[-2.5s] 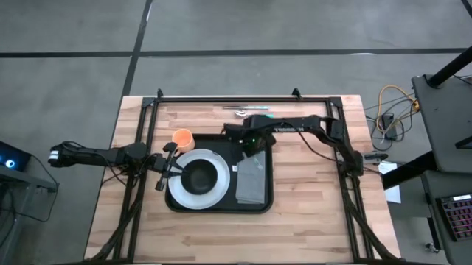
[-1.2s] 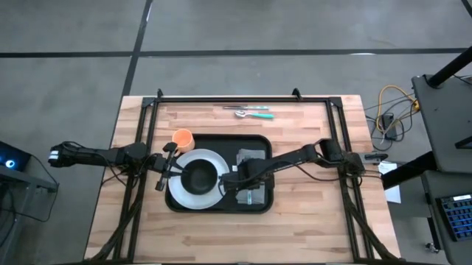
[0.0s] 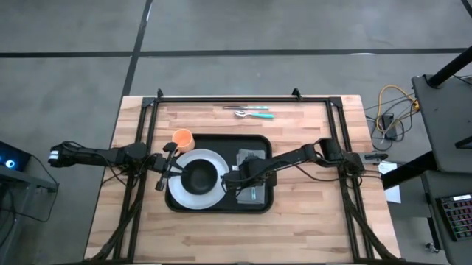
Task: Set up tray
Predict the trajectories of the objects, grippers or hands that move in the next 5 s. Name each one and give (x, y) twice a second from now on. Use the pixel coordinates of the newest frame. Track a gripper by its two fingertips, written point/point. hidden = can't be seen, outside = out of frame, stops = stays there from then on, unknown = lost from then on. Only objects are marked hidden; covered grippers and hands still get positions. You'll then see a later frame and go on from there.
spoon with teal handle: (254, 115) (254, 115) (254, 115) (254, 115) (254, 115) (254, 115) (254, 115) (254, 116) (254, 116) (252, 124) (250, 132)
robot's right gripper: (251, 179)/(254, 179) (250, 179)/(255, 179) (251, 165)/(256, 164) (254, 136)/(258, 133) (255, 116)/(258, 112) (258, 116)/(259, 112) (258, 119)/(259, 115) (259, 120)/(260, 118) (260, 119)/(260, 118) (263, 121)/(263, 120) (256, 130)/(257, 129)

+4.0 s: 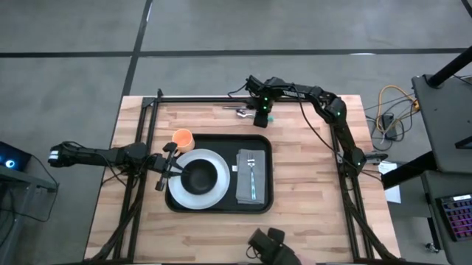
spoon with teal handle: (254, 116) (252, 124) (250, 132) (248, 144) (246, 166) (243, 175) (243, 175) (244, 176) (244, 176) (242, 176) (240, 176)
robot's right gripper: (260, 119)/(260, 118) (263, 121)/(263, 120) (256, 130)/(257, 129) (249, 148)/(250, 147) (244, 168)/(246, 168) (243, 178)/(245, 178) (244, 177)/(245, 177) (244, 179)/(246, 179) (243, 179)/(246, 179) (240, 180)/(244, 180) (239, 179)/(241, 179)

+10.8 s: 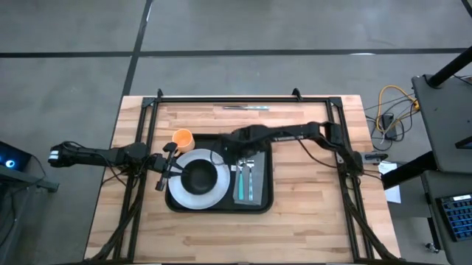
knife with teal handle: (246, 107) (246, 107) (246, 107) (246, 107) (246, 107) (246, 107) (246, 107) (247, 108) (249, 109) (253, 114) (258, 136)
robot's right gripper: (239, 155)/(244, 154) (245, 134)/(249, 131) (253, 119)/(256, 116) (252, 111)/(254, 107) (255, 111)/(256, 107) (258, 113)/(259, 109) (259, 111)/(259, 110) (259, 111)/(259, 110) (261, 113)/(261, 112) (263, 121)/(263, 121) (262, 144)/(263, 144)

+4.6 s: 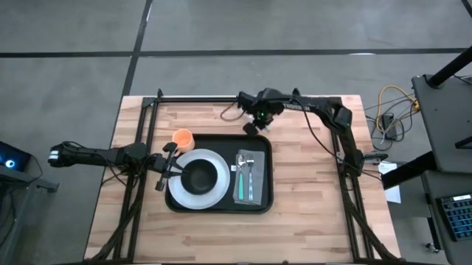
knife with teal handle: (254, 116) (259, 141) (263, 169) (264, 179) (263, 175) (260, 173) stops
robot's right gripper: (262, 125)/(263, 125) (264, 150)/(264, 150) (264, 179)/(264, 179) (263, 193)/(264, 193) (263, 190)/(263, 190) (259, 187)/(259, 187) (257, 188)/(258, 188) (255, 187)/(258, 187) (255, 187)/(258, 187) (253, 185)/(256, 185) (249, 184)/(251, 182)

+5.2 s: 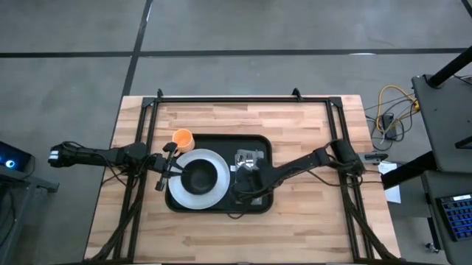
fork with teal handle: (250, 179) (250, 179) (250, 179) (250, 178) (256, 173) stops
spoon with teal handle: (240, 178) (240, 178) (240, 178) (242, 177) (248, 172) stops
robot's right gripper: (249, 181)/(250, 178) (247, 178)/(248, 174) (234, 180)/(233, 177) (249, 191)/(248, 188) (254, 182)/(253, 178) (270, 169)/(270, 165) (282, 166)/(281, 162) (291, 164)/(291, 160) (297, 161)/(297, 157) (300, 161)/(300, 158) (297, 164)/(297, 160)

